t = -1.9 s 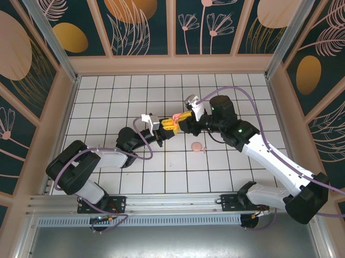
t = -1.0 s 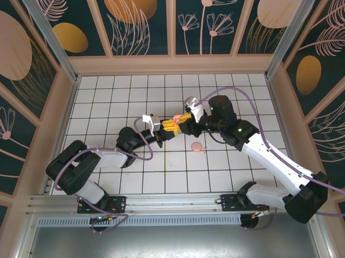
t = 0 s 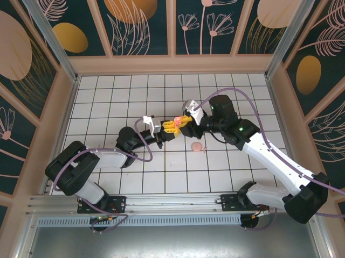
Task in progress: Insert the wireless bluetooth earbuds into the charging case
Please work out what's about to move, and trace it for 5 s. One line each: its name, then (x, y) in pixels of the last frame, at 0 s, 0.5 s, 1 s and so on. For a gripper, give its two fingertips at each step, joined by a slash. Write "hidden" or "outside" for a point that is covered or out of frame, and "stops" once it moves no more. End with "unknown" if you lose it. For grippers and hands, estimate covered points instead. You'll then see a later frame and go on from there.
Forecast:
coral earbud: (178, 122) (179, 121) (179, 121) (179, 120) hidden hidden (184, 121) (187, 120) (187, 120) (188, 119) (192, 118)
robot's right gripper: (178, 127)/(181, 121) (178, 127)/(181, 121) (178, 127)/(181, 120) (177, 125)/(182, 118) (177, 122)/(182, 114) (177, 120)/(182, 112) (187, 112)/(193, 106) (190, 120)/(196, 118) (186, 122)/(192, 121) (187, 121)/(191, 120) (191, 121)/(195, 120)

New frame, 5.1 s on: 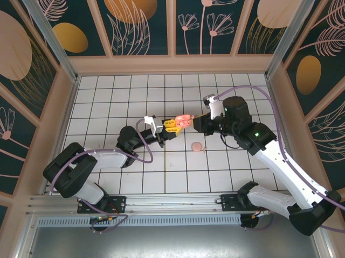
coral rectangular charging case: (183, 121) (181, 124) (178, 126) stops
coral earbud: (193, 117) hidden hidden hidden hidden (212, 139) (212, 139) (212, 139) (212, 141) (211, 142) (211, 146)
robot's left gripper: (180, 124)/(181, 127) (178, 127)/(178, 130) (174, 128)/(175, 131) (174, 129)/(175, 132) stops
robot's right gripper: (192, 121)/(196, 119) (199, 127)/(202, 125) (208, 137)/(211, 136) (213, 142)/(216, 140) (213, 146)/(217, 144) (214, 131)/(220, 132) (212, 137)/(218, 139) (210, 139)/(215, 140) (211, 141)/(214, 141) (211, 141)/(214, 140) (210, 147)/(213, 145)

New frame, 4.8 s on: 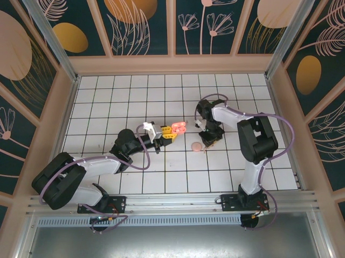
coral rectangular charging case: (178, 128) (178, 128) (179, 128) (179, 127) (180, 127) (180, 127) (180, 127) (181, 124) (181, 123) stops
robot's left gripper: (175, 131)/(176, 133) (175, 131)/(176, 134) (175, 131)/(176, 133) (176, 130)/(177, 132) (176, 130)/(177, 132) (176, 130)/(177, 132) (176, 130)/(177, 132) (178, 127)/(179, 129) (178, 126)/(179, 128) stops
robot's right gripper: (209, 146)/(212, 144) (210, 147)/(214, 144) (209, 132)/(216, 130) (212, 139)/(218, 142) (210, 145)/(215, 148) (210, 145)/(213, 147) (210, 140)/(213, 141) (198, 119)/(201, 119) (190, 115)/(193, 114) (188, 117)/(191, 116) (187, 119)/(190, 118)

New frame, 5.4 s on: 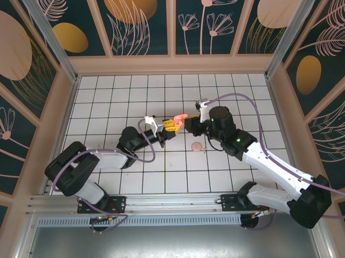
robot's right gripper: (185, 120)/(189, 118) (184, 120)/(190, 117) (191, 114)/(196, 113) (192, 119)/(194, 118) (189, 121)/(190, 121) (186, 121)/(189, 121) (181, 121)/(188, 118) (180, 120)/(187, 117) (178, 120)/(188, 117) (182, 119)/(194, 115) (180, 121)/(191, 117)

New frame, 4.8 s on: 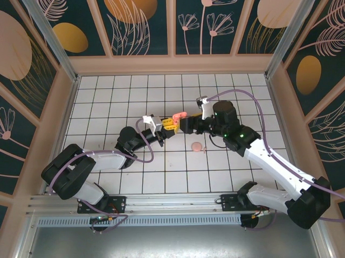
coral rectangular charging case: (179, 118) (179, 118) (180, 119) (180, 121) (181, 122) (181, 123) (177, 125) (167, 130) (160, 136) (156, 140) (155, 141)
round pale pink charging case: (197, 147) (197, 147) (197, 147) (197, 147) (197, 147) (197, 147) (197, 147) (197, 147) (197, 147) (195, 143) (192, 133)
robot's left gripper: (177, 122)/(178, 124) (177, 123)/(178, 125) (178, 124)/(178, 126) (177, 123)/(178, 125) (178, 125)/(179, 127) (179, 126)/(179, 128) (177, 123)/(178, 124) (160, 134)/(162, 134) (154, 142)/(156, 140) (151, 144)/(155, 141) (144, 139)/(153, 136)
robot's right gripper: (180, 121)/(191, 117) (179, 122)/(190, 118) (178, 121)/(190, 118) (182, 119)/(192, 115) (180, 119)/(188, 115) (184, 121)/(188, 117) (196, 118)/(204, 119) (194, 142)/(207, 143) (191, 147)/(202, 148) (192, 149)/(201, 149) (192, 140)/(200, 140)

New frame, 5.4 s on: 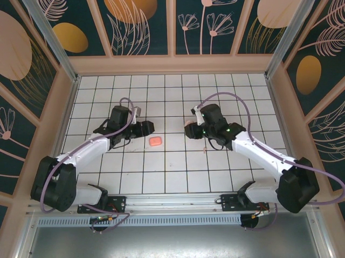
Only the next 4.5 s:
round pale pink charging case: (189, 125) (179, 125) (168, 125) (168, 125) (168, 124) (167, 123) (166, 117) (166, 114) stops
robot's left gripper: (145, 130)/(154, 128) (154, 129)/(161, 128) (158, 128)/(163, 127) (159, 126)/(163, 125) (161, 125)/(164, 125) (163, 126)/(164, 126) (164, 119)/(164, 120) (163, 116)/(163, 117) stops
robot's right gripper: (187, 129)/(194, 127) (178, 134)/(184, 128) (167, 131)/(172, 124) (167, 131)/(171, 124) (166, 132)/(170, 125) (164, 132)/(169, 122) (180, 116)/(185, 110) (175, 117)/(175, 112) (172, 117)/(172, 111) (168, 114)/(168, 112)

